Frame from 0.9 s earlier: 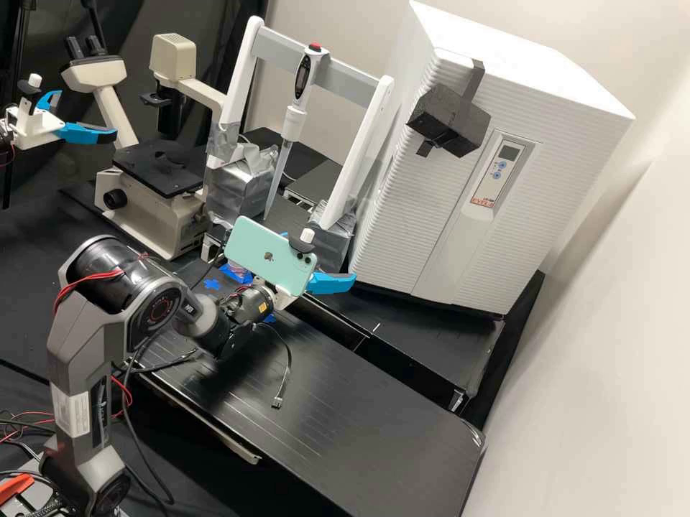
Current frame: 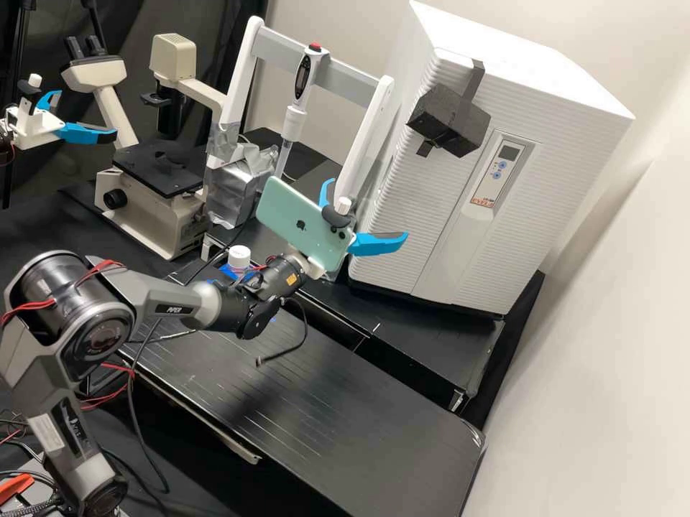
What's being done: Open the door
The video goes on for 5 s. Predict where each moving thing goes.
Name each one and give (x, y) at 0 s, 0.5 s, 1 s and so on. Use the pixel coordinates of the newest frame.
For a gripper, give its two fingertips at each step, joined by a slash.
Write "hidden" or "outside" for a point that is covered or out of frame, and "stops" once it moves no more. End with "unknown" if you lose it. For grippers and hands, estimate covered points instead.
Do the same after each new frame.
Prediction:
white incubator door: (480, 185) (480, 185) (480, 185) (480, 185) (480, 185) (480, 185) (480, 186) (486, 193) (502, 214) (529, 243) (534, 248)
right gripper: (335, 180)/(409, 234) (381, 163)/(450, 219) (389, 160)/(455, 215) (390, 160)/(447, 204) (392, 161)/(442, 194) (395, 163)/(436, 189) (397, 166)/(429, 186) (404, 179)/(432, 198) (432, 218)/(455, 238) (479, 270)/(500, 295) (439, 280)/(463, 310)

